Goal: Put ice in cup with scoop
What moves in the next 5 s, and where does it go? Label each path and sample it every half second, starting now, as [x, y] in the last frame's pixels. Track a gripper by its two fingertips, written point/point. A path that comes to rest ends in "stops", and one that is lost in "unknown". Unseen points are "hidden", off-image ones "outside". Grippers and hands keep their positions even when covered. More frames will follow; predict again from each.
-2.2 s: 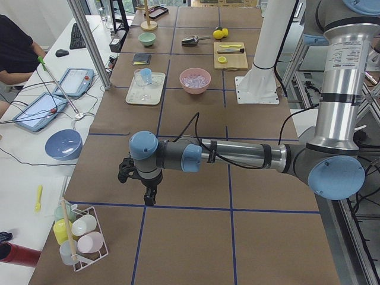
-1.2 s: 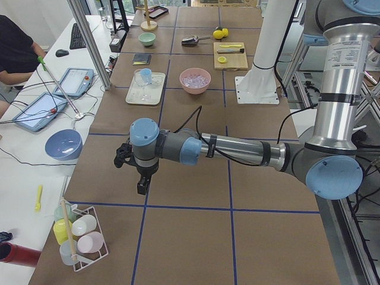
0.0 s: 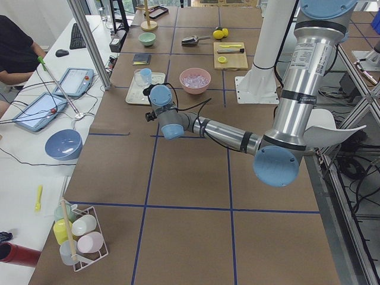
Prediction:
metal scoop: [192, 40] [192, 40] [192, 40] [192, 40] [192, 40] [192, 40] [192, 40] [192, 40] [189, 35] [186, 30] [185, 29]
robot's left gripper: [154, 118]/[169, 112] [159, 108]/[174, 104] [158, 105]/[173, 101] [159, 105]/[174, 101] [159, 105]/[175, 101] [159, 105]/[175, 100] [160, 105]/[175, 100] [160, 104]/[175, 100] [160, 103]/[175, 98] [160, 100]/[176, 97] [160, 99]/[176, 95]
robot's right gripper: [183, 9]/[183, 6] [186, 16]/[186, 11] [191, 29]/[192, 24] [199, 35]/[200, 30] [204, 41]/[204, 35] [206, 43]/[206, 38] [206, 43]/[206, 40] [206, 43]/[206, 41] [204, 40]/[204, 39] [199, 35]/[199, 33] [198, 33]/[197, 32]

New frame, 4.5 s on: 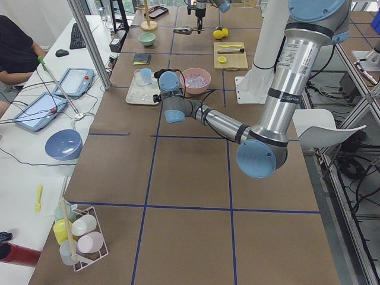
metal scoop: [186, 30] [185, 29] [184, 29] [180, 29] [177, 30] [182, 35] [188, 39] [191, 43] [193, 47] [193, 50] [194, 53]
robot's left gripper: [160, 100]/[176, 96] [160, 99]/[176, 95] [160, 97]/[176, 93] [161, 97]/[177, 93] [174, 98]/[189, 94] [185, 98]/[199, 95] [191, 97]/[205, 95] stops
robot's right gripper: [199, 35]/[199, 33] [198, 33]/[197, 32] [196, 30]/[195, 29] [190, 30]/[189, 29] [187, 27]/[185, 25] [194, 29]/[191, 28] [196, 30]/[193, 29] [196, 31]/[193, 30] [197, 34]/[194, 33] [196, 35]/[193, 35] [196, 37]/[193, 37]

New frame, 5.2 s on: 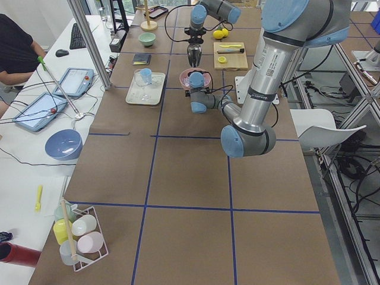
metal scoop: [194, 54] [195, 57] [196, 59] [197, 61] [197, 64] [197, 67] [196, 70] [195, 72] [193, 74] [192, 75] [190, 75]
robot's right gripper: [196, 38]/[193, 38] [197, 40]/[194, 40] [198, 41]/[194, 41] [198, 42]/[195, 43] [198, 45]/[195, 45] [197, 48]/[194, 49] [196, 52]/[193, 52] [195, 57]/[192, 57] [193, 61]/[190, 61] [192, 64]/[190, 64] [192, 64]/[189, 64]

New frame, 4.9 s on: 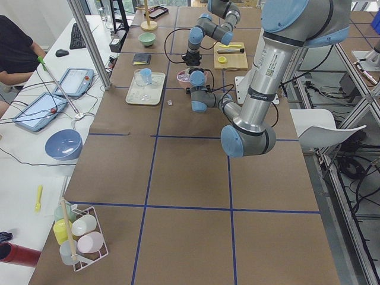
metal scoop: [191, 75] [189, 74] [188, 72] [188, 71] [187, 70] [186, 68] [186, 65] [186, 63] [183, 58] [178, 51] [173, 44]
robot's left gripper: [192, 93]/[205, 92] [192, 93]/[205, 91] [192, 93]/[205, 91] [192, 92]/[205, 91] [192, 92]/[205, 90] [191, 92]/[205, 90] [190, 91]/[203, 90] [185, 94]/[199, 92] [180, 98]/[194, 96] [167, 100]/[181, 97] [154, 106]/[169, 103]
robot's right gripper: [192, 64]/[189, 64] [191, 66]/[189, 66] [191, 66]/[188, 66] [191, 65]/[188, 65] [191, 63]/[188, 63] [190, 61]/[187, 61] [190, 59]/[187, 59] [189, 56]/[186, 56] [187, 51]/[184, 51] [185, 45]/[182, 45] [182, 42]/[180, 42]

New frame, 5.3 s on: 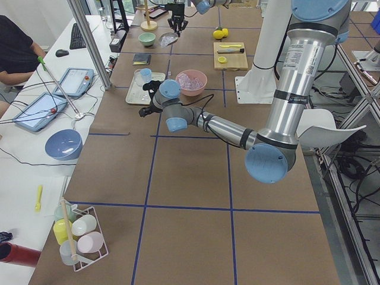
metal scoop: [169, 39] [164, 38] [159, 37] [157, 43] [154, 49] [151, 55] [153, 56] [154, 57] [155, 56] stops
robot's left gripper: [143, 116]/[158, 111] [137, 127]/[152, 121] [136, 140]/[150, 132] [135, 144]/[150, 135] stops
robot's right gripper: [179, 38]/[176, 37] [176, 34]/[174, 33] [174, 35]/[173, 34] [171, 42]/[169, 41] [169, 48]/[167, 47] [167, 52]/[165, 51] [168, 54]/[167, 53] [169, 52]/[167, 51] [170, 49]/[168, 48] [170, 47]/[167, 46] [169, 43]/[166, 42]

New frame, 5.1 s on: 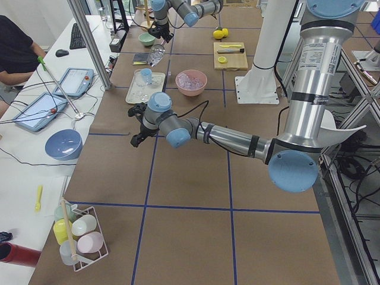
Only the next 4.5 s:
metal scoop: [157, 54] [156, 53] [154, 53] [152, 47] [151, 35] [156, 19] [163, 13] [171, 16] [179, 19] [183, 28]
robot's left gripper: [136, 145]/[150, 136] [136, 145]/[150, 136] [136, 146]/[150, 136] [136, 147]/[151, 137] [139, 156]/[151, 143] [144, 166]/[154, 151] [149, 178]/[159, 162] [152, 191]/[162, 174] [153, 196]/[163, 178] [152, 196]/[163, 178]
robot's right gripper: [168, 43]/[166, 42] [167, 43]/[165, 41] [165, 42]/[162, 41] [164, 39]/[161, 38] [166, 28]/[164, 27] [171, 13]/[170, 12] [180, 8]/[179, 7] [188, 11]/[188, 10] [192, 21]/[192, 20] [197, 34]/[198, 33]

